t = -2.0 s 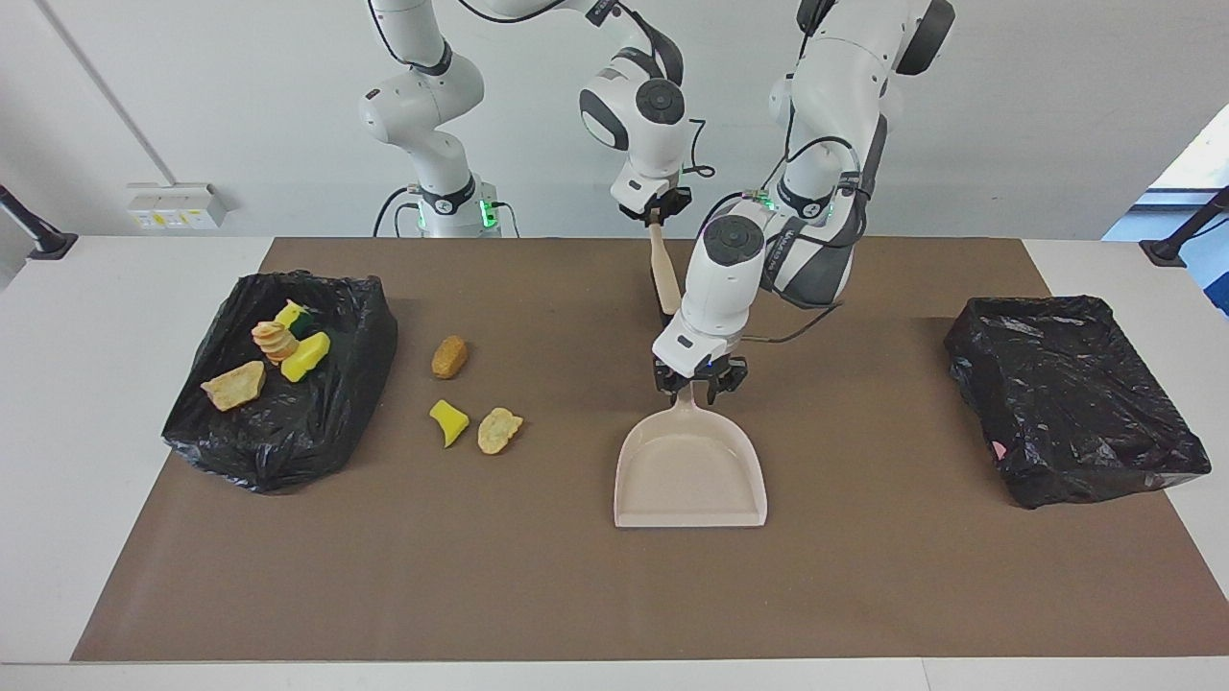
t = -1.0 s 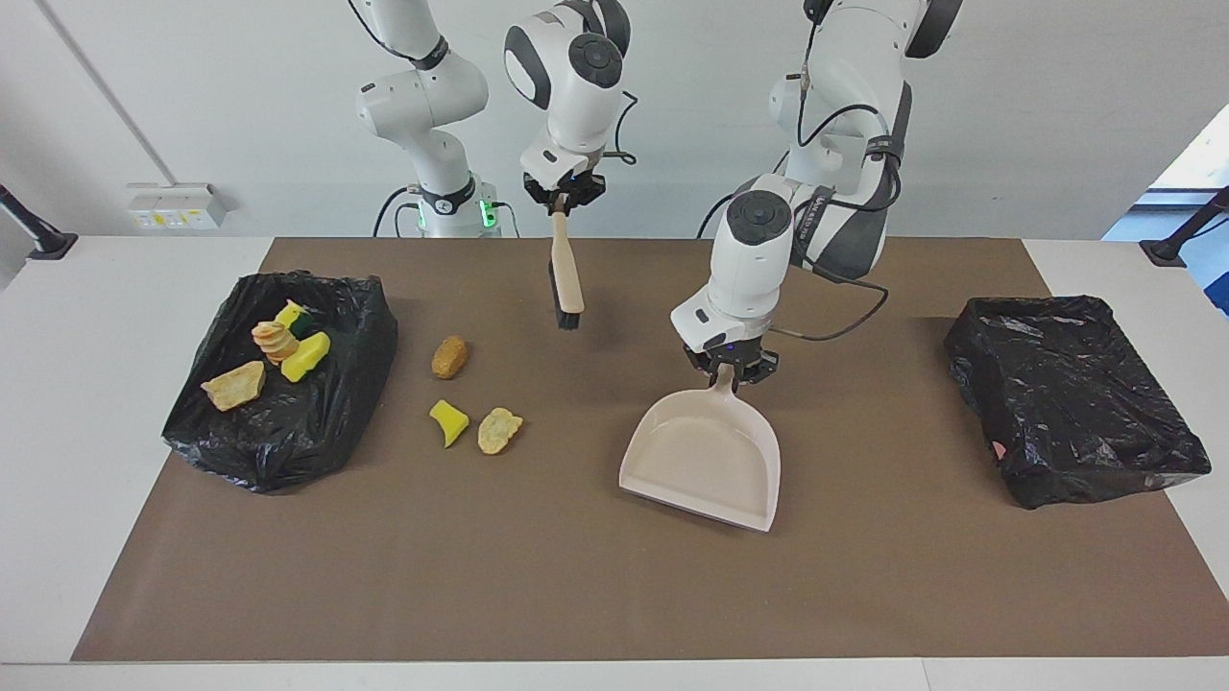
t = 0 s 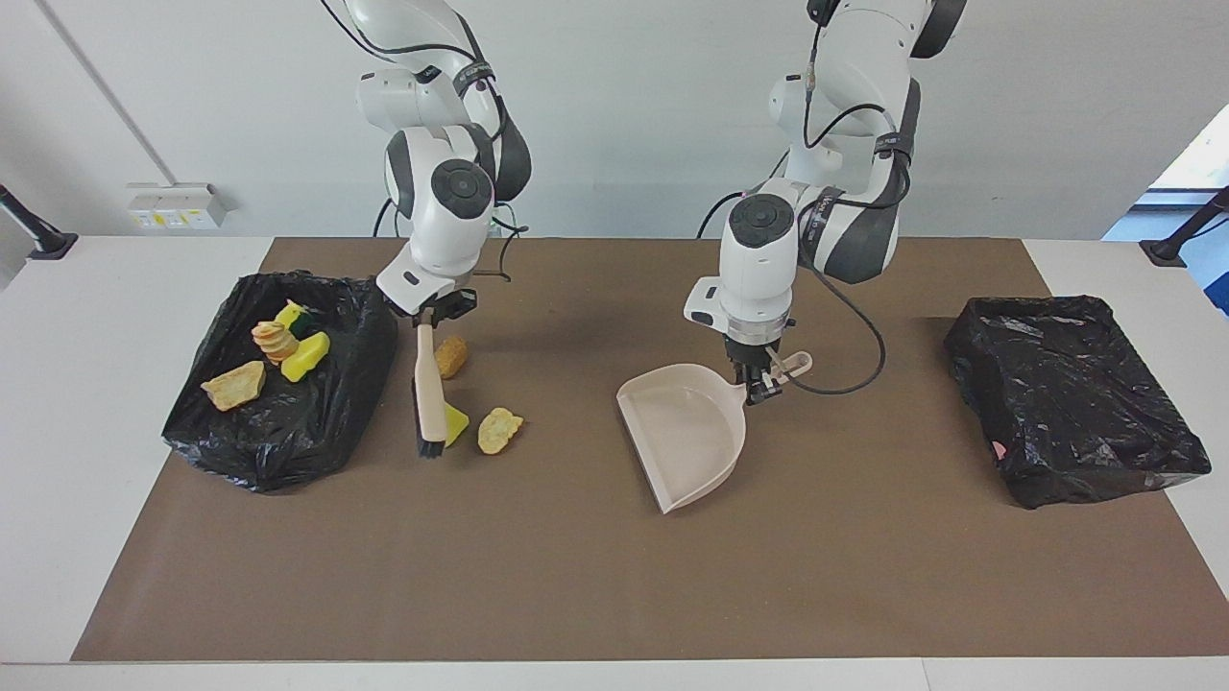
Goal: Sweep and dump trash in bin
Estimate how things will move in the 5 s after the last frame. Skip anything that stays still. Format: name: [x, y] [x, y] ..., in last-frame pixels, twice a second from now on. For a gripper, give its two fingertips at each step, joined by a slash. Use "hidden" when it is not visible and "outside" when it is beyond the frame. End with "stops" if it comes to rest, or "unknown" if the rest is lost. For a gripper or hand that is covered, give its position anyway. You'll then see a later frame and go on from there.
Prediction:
beige hand brush: [428, 390] [427, 409] [463, 405] [521, 389] [566, 371] [613, 350] [633, 340] [580, 339] [510, 344] [445, 352] [420, 346]
pale pink dustpan: [689, 426] [682, 406] [684, 392] [686, 386] [686, 379] [688, 373] stops
yellow sponge piece: [449, 420] [451, 419] [479, 406] [535, 385] [583, 368] [635, 350] [657, 347] [600, 355] [530, 360] [474, 368] [455, 370]
pale ridged pastry: [499, 430] [499, 430] [503, 430] [558, 410] [603, 392] [652, 372] [679, 369] stops
robot's left gripper: [744, 386]/[753, 401] [735, 370]/[742, 385] [738, 358]/[744, 372] [738, 354]/[744, 368] [741, 352]/[745, 367] stops
robot's right gripper: [417, 324]/[432, 324] [415, 347]/[430, 347] [449, 344]/[464, 343] [499, 330]/[513, 328] [546, 311]/[559, 308] [592, 291]/[605, 287] [618, 284]/[631, 280] [550, 275]/[564, 271] [483, 285]/[498, 282] [419, 291]/[434, 289] [406, 285]/[420, 284]

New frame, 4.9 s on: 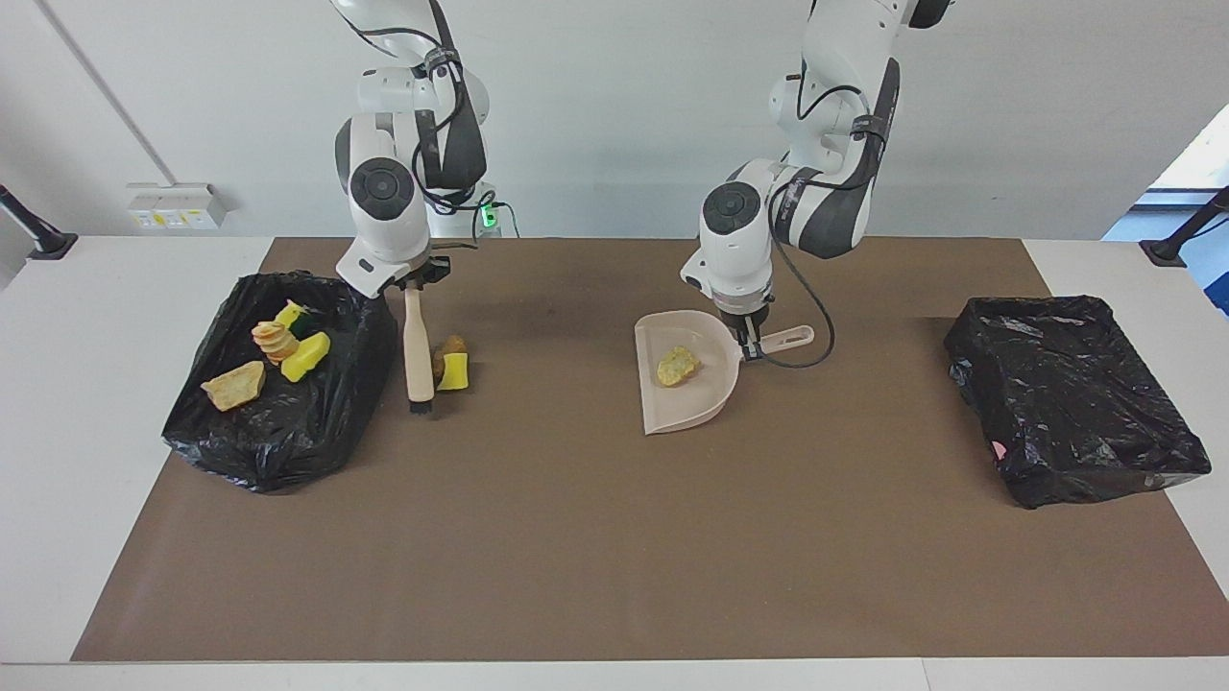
beige hand brush: [417, 347] [428, 343] [463, 340] [470, 341] [450, 331] [451, 326] [461, 326] [496, 332] [551, 334] [620, 330] [644, 335]
yellow sponge piece: [453, 370] [462, 368] [507, 350] [516, 343] [496, 331] [483, 316] [488, 311] [509, 312] [546, 314] [609, 313] [614, 319]
brown oval bread roll: [449, 357] [455, 353] [488, 344] [495, 342] [488, 345] [481, 345] [485, 347] [520, 352] [576, 352] [645, 348] [669, 351]
robot's right gripper: [404, 287]/[419, 286] [417, 283]/[431, 282] [450, 281]/[464, 280] [458, 283]/[471, 281] [439, 269]/[454, 268] [440, 265]/[453, 265] [454, 264]/[467, 263] [487, 276]/[500, 275] [544, 276]/[557, 275] [612, 274]/[625, 272] [635, 276]/[648, 273]

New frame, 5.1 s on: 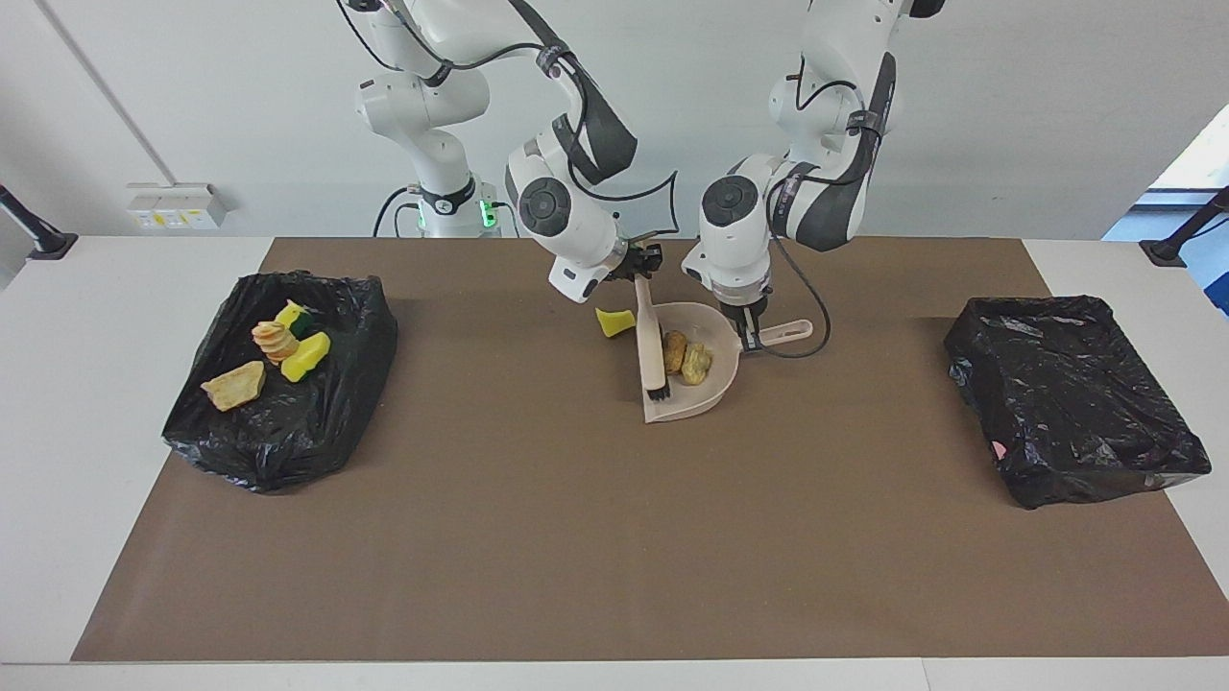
beige hand brush: [649, 336] [589, 305] [561, 289] [576, 293] [611, 295] [644, 292] [657, 289] [646, 287] [635, 285] [619, 283] [615, 289]
pale pink dustpan: [693, 355] [694, 351] [697, 338] [700, 327] [701, 322] [702, 322] [704, 323] [707, 324] [715, 326] [759, 343] [826, 342]
yellow sponge piece: [614, 321] [614, 313] [611, 313] [614, 314] [638, 318] [667, 325] [680, 331] [676, 332] [683, 334] [732, 351] [799, 348]
pale ridged pastry: [695, 363] [696, 357] [698, 346] [701, 335] [703, 330] [712, 333] [723, 337] [726, 338] [733, 341] [783, 356] [854, 354]
brown oval bread roll: [674, 351] [673, 345] [675, 334] [678, 323] [681, 319] [691, 323] [702, 328] [703, 328] [710, 331] [760, 347] [829, 344]
robot's left gripper: [747, 336]/[750, 351] [748, 335]/[751, 349] [749, 326]/[751, 340] [753, 310]/[755, 324] [754, 307]/[756, 320] [756, 307]/[758, 321] [757, 308]/[760, 322] [760, 310]/[763, 323] [773, 318]/[776, 331] [811, 326]/[816, 341] [884, 318]/[892, 333]
robot's right gripper: [632, 271]/[645, 269] [571, 241]/[585, 240] [550, 225]/[563, 226] [570, 239]/[582, 240] [618, 241]/[631, 241] [655, 237]/[667, 236] [650, 230]/[663, 228] [626, 234]/[639, 231] [609, 220]/[622, 218] [614, 225]/[627, 224] [612, 233]/[625, 233]

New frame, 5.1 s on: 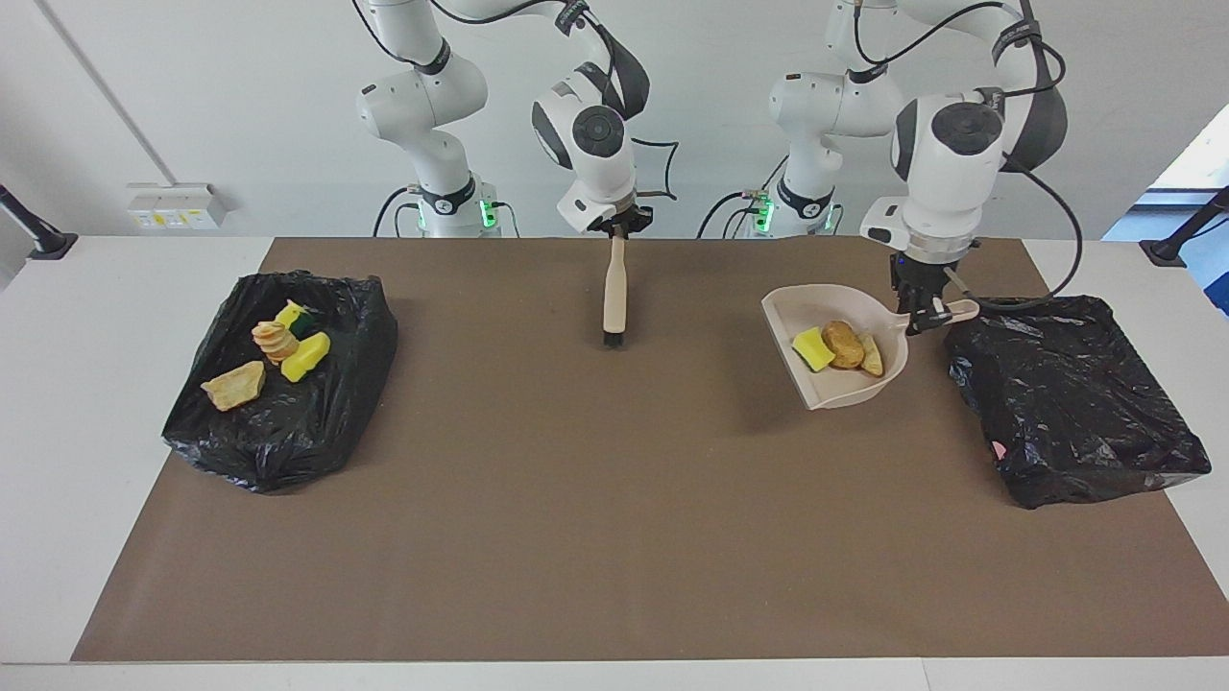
pale pink dustpan: [839, 342] [923, 342] [1036, 338] [1096, 344] [1153, 351] [1185, 342] [1179, 344] [1117, 358] [975, 392] [847, 430] [806, 440]
yellow sponge piece: [812, 347] [900, 347] [1015, 344] [1039, 366] [1058, 390] [1061, 391] [1070, 395] [1070, 395] hidden [1070, 395] [1070, 395]
pale ridged pastry: [868, 353] [959, 351] [1074, 342] [1093, 350] [1107, 358] [1028, 376] [1024, 380] [1024, 380] hidden [1024, 380] [1024, 380]
brown oval bread roll: [843, 344] [930, 342] [1044, 338] [1061, 347] [1074, 356] [1007, 345] [1008, 345] [1008, 345] hidden [1008, 345] [1008, 345]
robot's left gripper: [906, 317]/[915, 332] [1035, 308]/[1050, 322] [1151, 292]/[1169, 306] [1214, 298]/outside outside outside outside [1138, 327]/[1151, 344] [991, 352]/[1007, 367] [854, 371]/[872, 381] [777, 376]/[797, 379]
robot's right gripper: [613, 235]/[625, 235] [615, 239]/[627, 239] [614, 238]/[627, 238] [599, 236]/[641, 235] [602, 241]/[647, 239] [569, 250]/[619, 250] [495, 248]/[552, 248] [371, 256]/[436, 253] [286, 224]/[355, 224] [276, 230]/[345, 230] [276, 230]/[345, 229]

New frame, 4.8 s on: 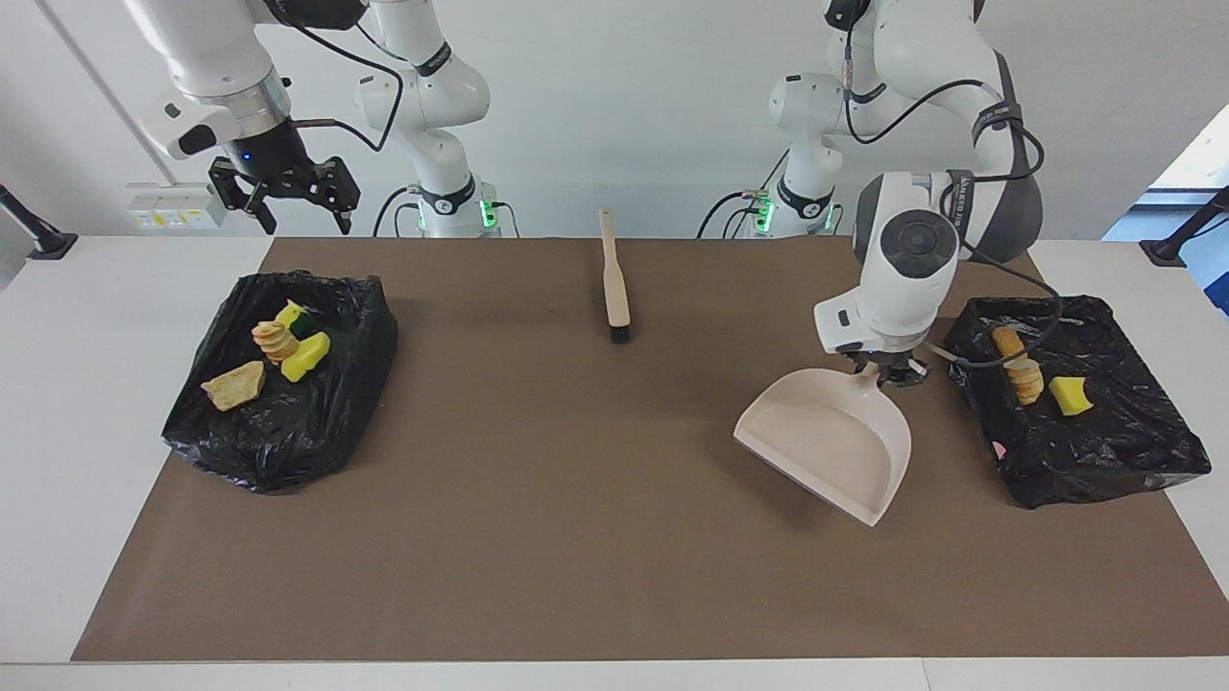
pale pink dustpan: [830, 436] [776, 445] [731, 450] [691, 457] [659, 467] [633, 460] stops
robot's left gripper: [804, 376]/[823, 382] [745, 372]/[765, 374] [692, 384]/[711, 383] [644, 403]/[662, 402] [622, 397]/[640, 397] [612, 396]/[630, 396] [609, 398]/[648, 397] [642, 368]/[699, 366] [752, 326]/[815, 326] [883, 249]/[952, 254] [935, 216]/[1005, 222]

